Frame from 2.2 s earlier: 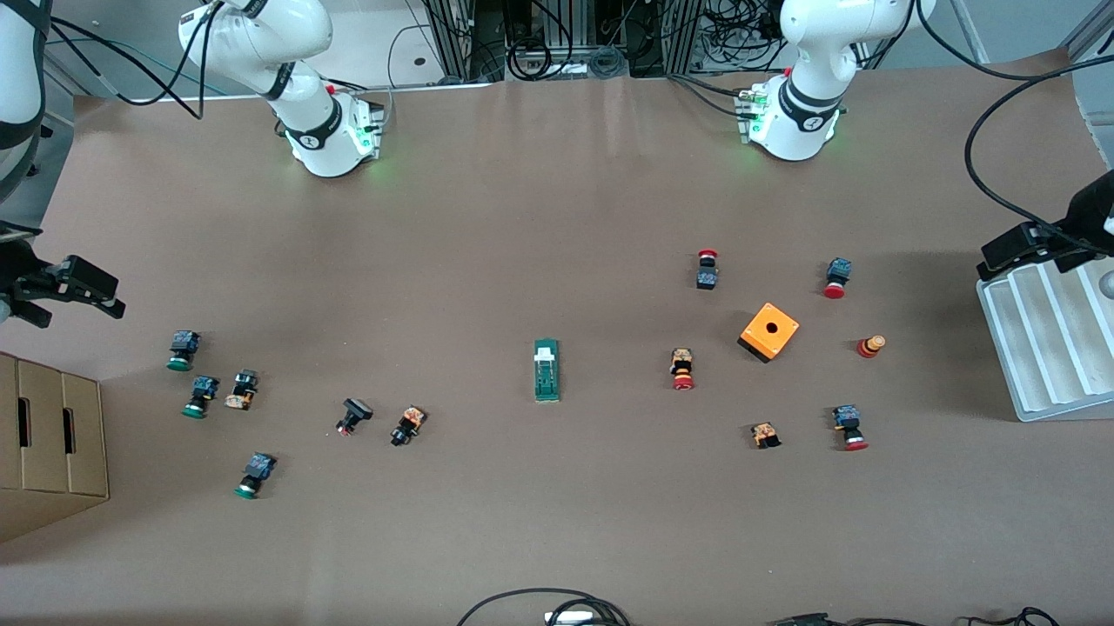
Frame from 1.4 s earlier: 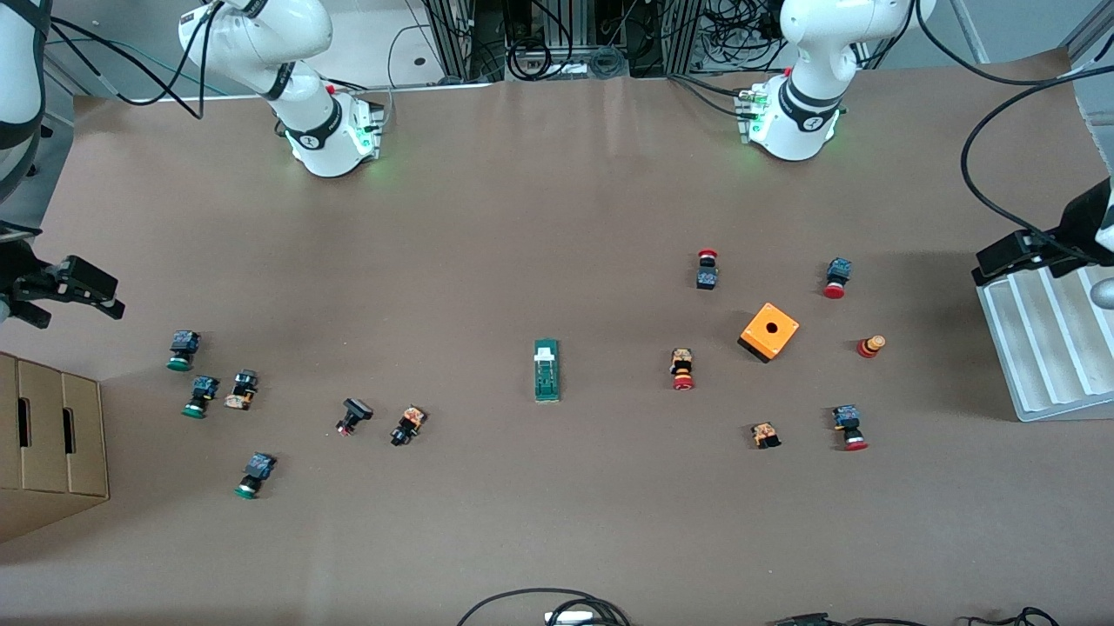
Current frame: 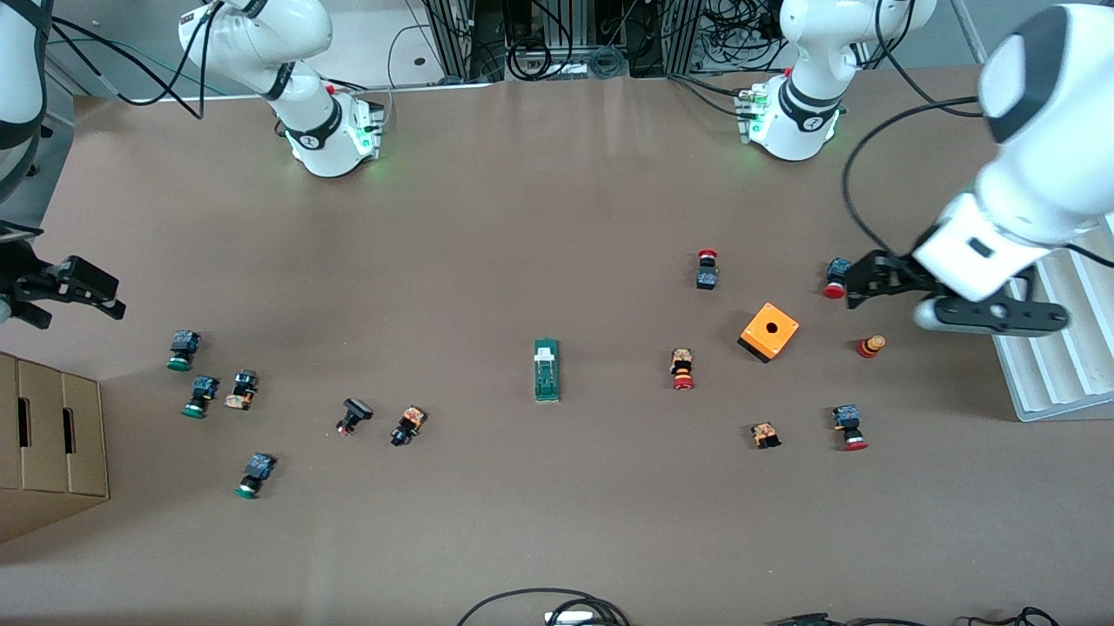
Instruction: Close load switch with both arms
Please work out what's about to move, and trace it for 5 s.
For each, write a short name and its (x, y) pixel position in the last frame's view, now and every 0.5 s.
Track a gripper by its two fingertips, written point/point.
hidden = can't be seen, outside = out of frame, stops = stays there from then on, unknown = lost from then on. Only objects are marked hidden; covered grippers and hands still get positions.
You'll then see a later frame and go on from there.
robot's left gripper: (852, 303)/(921, 307) (715, 288)/(786, 281) (618, 286)/(684, 280) (571, 275)/(632, 267) (539, 278)/(594, 270) (533, 298)/(583, 291) (534, 321)/(582, 316) (524, 335)/(571, 330) (512, 340)/(558, 335) (520, 347)/(564, 341) (525, 353)/(569, 348)

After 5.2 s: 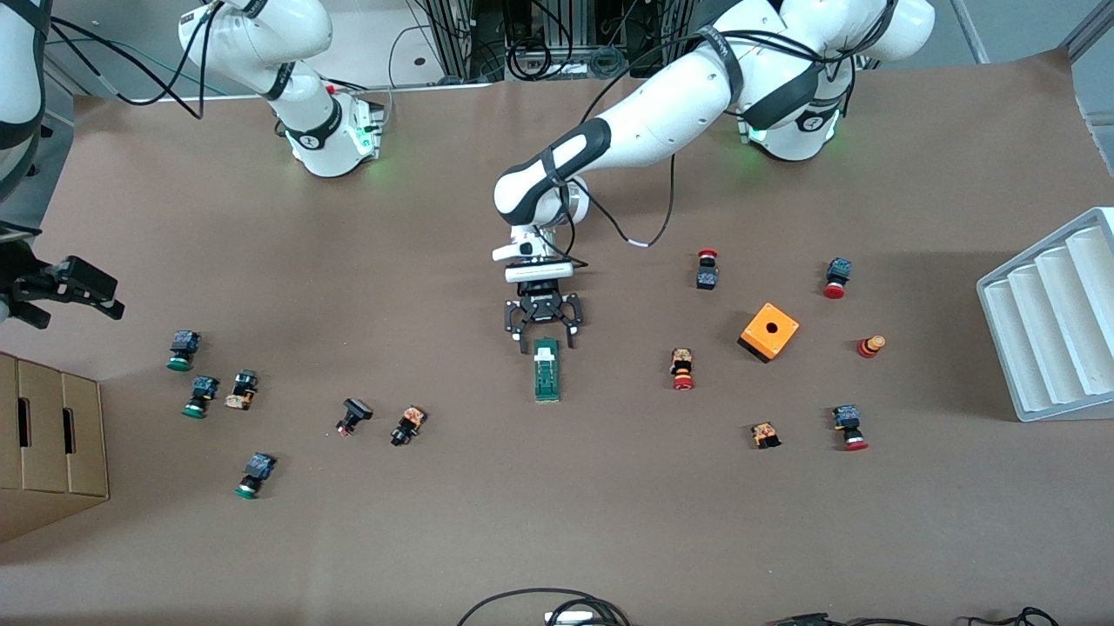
robot's right gripper: (52, 322)/(120, 314) (55, 323)/(123, 314) (55, 323)/(123, 314) (55, 323)/(122, 314) (94, 332)/(159, 321) (184, 341)/(245, 327) (301, 348)/(357, 347) (408, 350)/(456, 366) (474, 342)/(512, 374) (532, 335)/(558, 366) (537, 332)/(551, 363)

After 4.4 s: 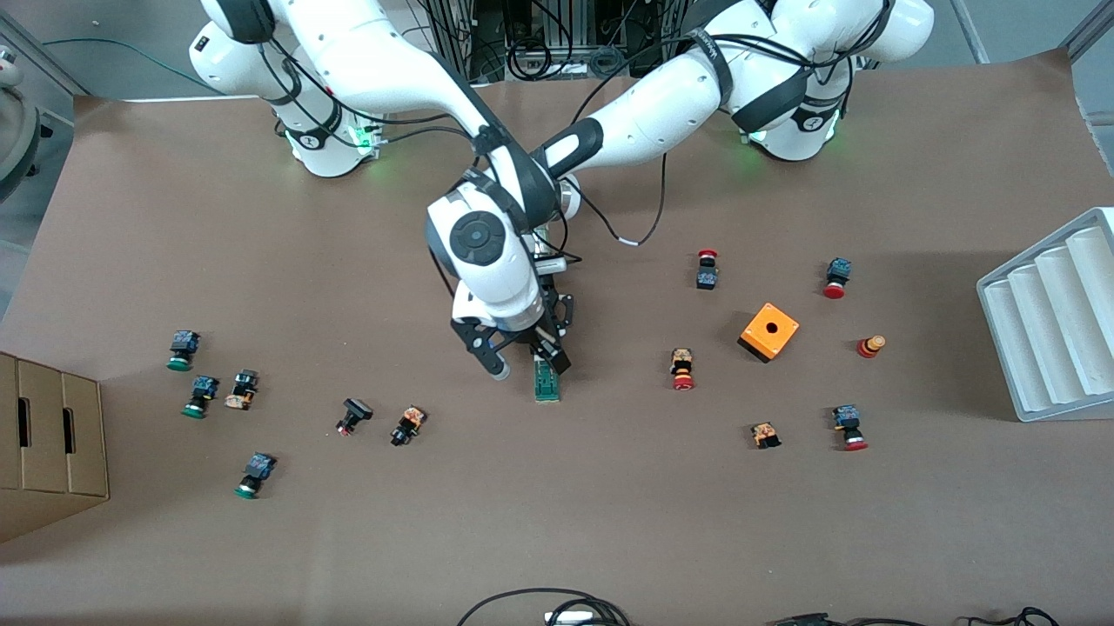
robot's right gripper: (530, 336)/(558, 368) (537, 332)/(552, 363) (540, 335)/(551, 363) (550, 337)/(560, 361) (551, 343)/(559, 361) (549, 346)/(557, 363) (550, 348)/(556, 361) (549, 348)/(555, 361) (550, 351)/(555, 364) (547, 359)/(552, 371) (545, 366)/(549, 376)

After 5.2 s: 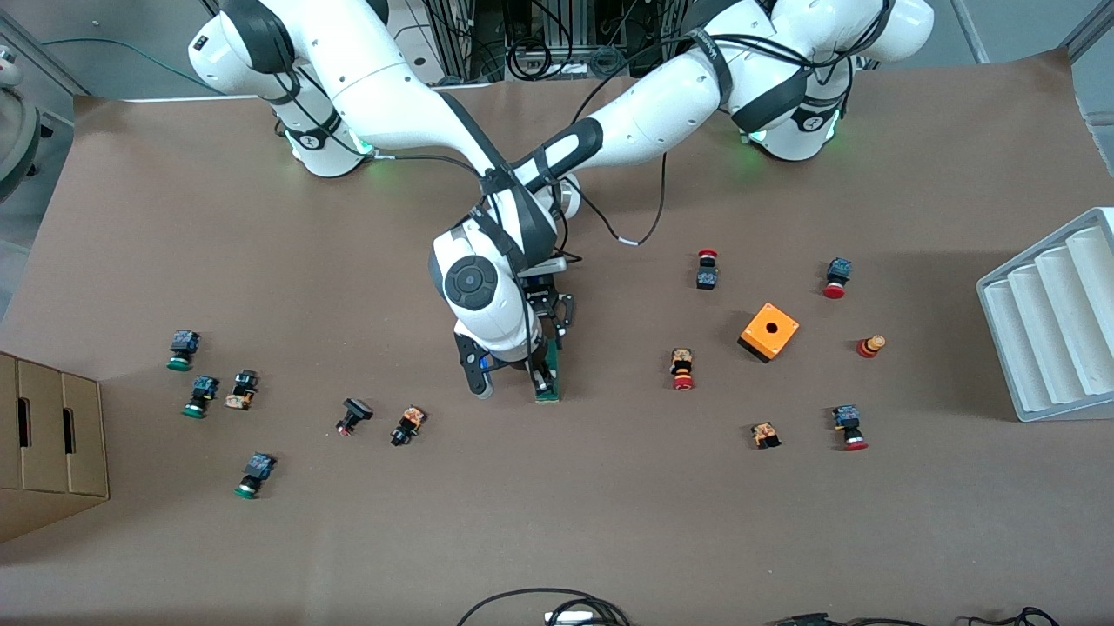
robot's left gripper: (534, 354)/(559, 350) (534, 354)/(560, 350) (534, 354)/(560, 350) (534, 354)/(560, 350) (535, 354)/(560, 350) (535, 354)/(560, 350) (525, 352)/(568, 345) (515, 349)/(560, 343) (502, 335)/(550, 327) (506, 323)/(558, 314) (522, 329)/(577, 323)
robot's right gripper: (544, 370)/(548, 380) (546, 383)/(549, 393) (541, 396)/(545, 406) (541, 397)/(545, 407) (541, 397)/(545, 410) (498, 379)/(519, 420) (382, 350)/(417, 388) (260, 341)/(305, 364) (171, 318)/(227, 323) (131, 312)/(188, 307) (143, 311)/(200, 305)

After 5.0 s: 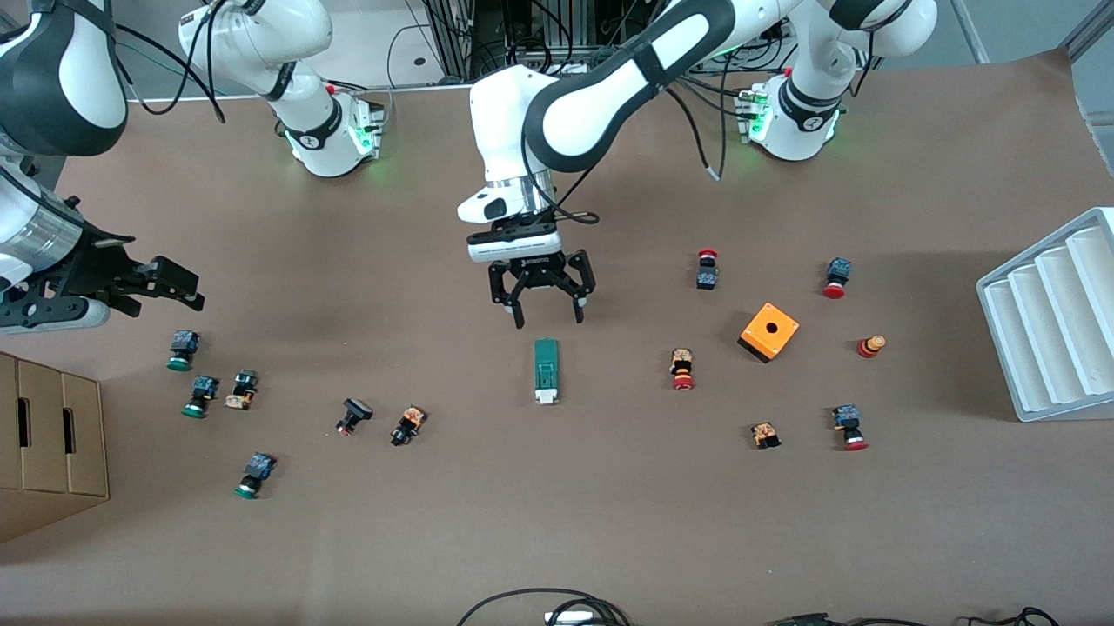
robot's left gripper: (524, 329)/(579, 323) (542, 338)/(599, 336) (575, 341)/(637, 343) (624, 342)/(692, 350) (678, 341)/(749, 347) (745, 325)/(815, 324) (867, 330)/(935, 316) (924, 318)/(988, 300) (955, 283)/(1020, 264) (970, 279)/(1034, 260) (975, 282)/(1040, 263)

